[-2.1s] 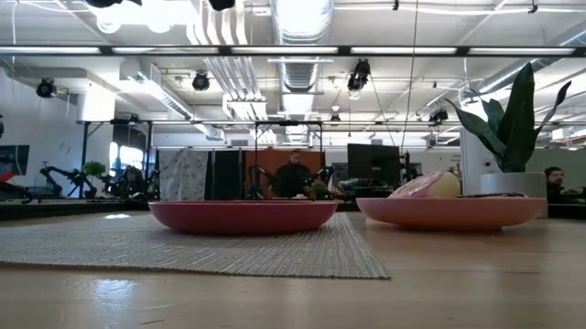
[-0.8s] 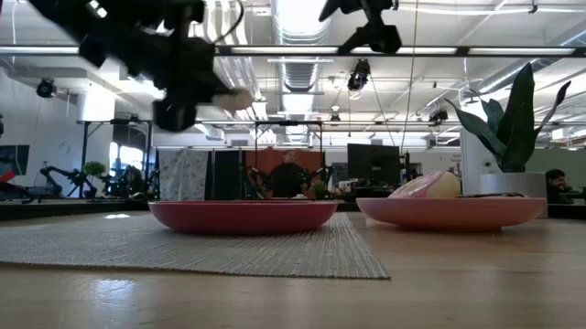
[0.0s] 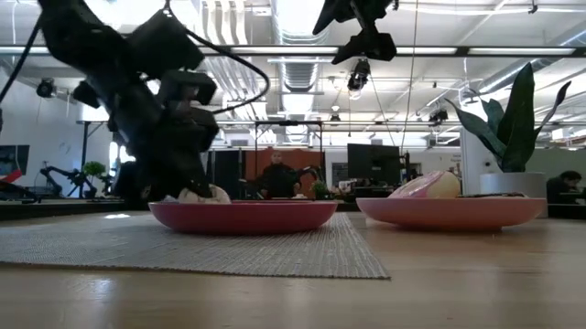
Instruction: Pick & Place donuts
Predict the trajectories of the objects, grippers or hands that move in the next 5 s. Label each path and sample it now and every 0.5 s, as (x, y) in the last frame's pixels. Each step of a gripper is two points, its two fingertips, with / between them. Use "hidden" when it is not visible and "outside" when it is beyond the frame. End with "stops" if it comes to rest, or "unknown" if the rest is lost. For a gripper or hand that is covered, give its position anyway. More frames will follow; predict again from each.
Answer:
robot's left gripper: (201, 198)/(203, 193) (180, 204)/(189, 197) (168, 149)/(180, 145) (160, 173)/(172, 171) (181, 190)/(192, 187) (186, 188)/(195, 189) (187, 203)/(195, 204) (187, 195)/(188, 195) (224, 71)/(224, 71) outside outside
robot's right gripper: (316, 36)/(333, 62) (318, 37)/(334, 62) (319, 37)/(335, 63) (319, 38)/(334, 62) (322, 40)/(338, 64) (322, 41)/(338, 65) (322, 42)/(338, 65) (323, 42)/(337, 65) (299, 0)/(301, 24) outside outside

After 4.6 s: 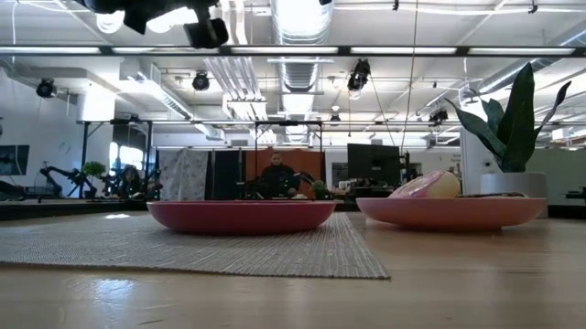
red frosted donut: hidden hidden hidden hidden (319, 34) (290, 109) (267, 178) (265, 196) hidden hidden hidden
robot's left gripper: outside outside outside outside (267, 59)/(269, 38) (220, 43)/(223, 24) (187, 26)/(189, 6) (178, 37)/(181, 19) (177, 38)/(180, 20) (178, 39)/(182, 21) (180, 41)/(185, 24)
robot's right gripper: outside outside outside outside (319, 17)/(319, 17) (311, 121)/(311, 121) (270, 178)/(276, 188) (277, 176)/(290, 190) (356, 180)/(365, 179) (378, 192)/(386, 193) (379, 209)/(384, 209)

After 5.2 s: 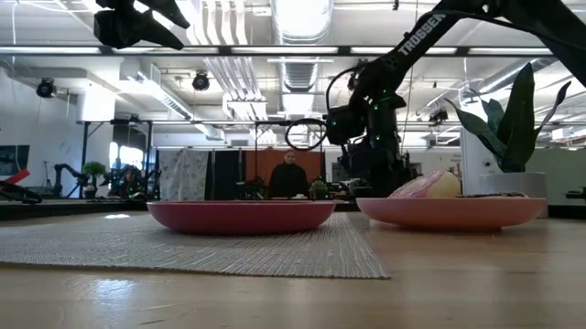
pale pink frosted donut: hidden (313, 163) (287, 183) (290, 186) (291, 188) (291, 190) (292, 194) (295, 208) stops
robot's left gripper: (180, 41)/(186, 25) (181, 41)/(186, 25) (178, 47)/(183, 31) (172, 47)/(177, 31) (210, 81)/(215, 56) (248, 125)/(249, 123) (271, 162)/(271, 162) (275, 182)/(275, 182) (226, 107)/(226, 107) (194, 26)/(194, 26) (179, 15)/(179, 15)
robot's right gripper: (388, 216)/(391, 217) (329, 174)/(329, 174) (291, 187)/(292, 187) (294, 189)/(301, 195) (296, 191)/(304, 197) (295, 191)/(303, 197) (295, 191)/(303, 197) (299, 185)/(306, 192) (316, 100)/(317, 108) (384, 30)/(387, 46) (433, 53)/(430, 75)

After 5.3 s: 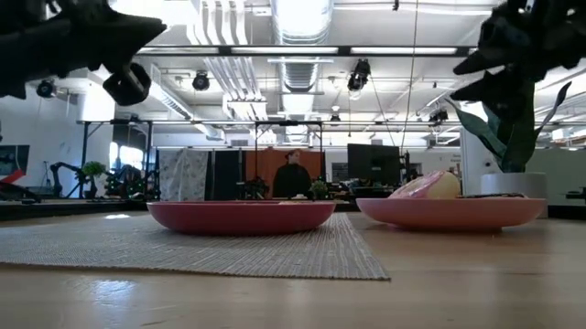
robot's left gripper: (159, 16)/(159, 16) (150, 38)/(150, 38) (144, 35)/(144, 35) (143, 28)/(143, 28) (143, 29)/(143, 29) (144, 30)/(144, 30) (144, 30)/(144, 30) (145, 33)/(145, 33) (145, 33)/(145, 33) (144, 33)/(144, 33) (146, 38)/(146, 38)
robot's right gripper: (453, 76)/(451, 97) (477, 123)/(477, 141) (480, 11)/(475, 37) outside (479, 14)/(469, 42) (461, 74)/(456, 97) (450, 81)/(448, 102) (449, 84)/(447, 105) (452, 88)/(447, 98) (473, 78)/(457, 87) (471, 83)/(455, 93)

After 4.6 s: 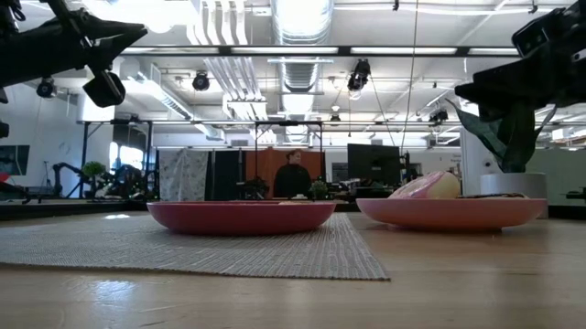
robot's left gripper: (144, 32)/(144, 32) (146, 38)/(145, 38) (146, 41)/(146, 41) (141, 34)/(141, 34) (140, 34)/(140, 33) (130, 75)/(130, 75) stops
robot's right gripper: (471, 81)/(456, 91) (471, 83)/(455, 93) (475, 68)/(459, 80) stops

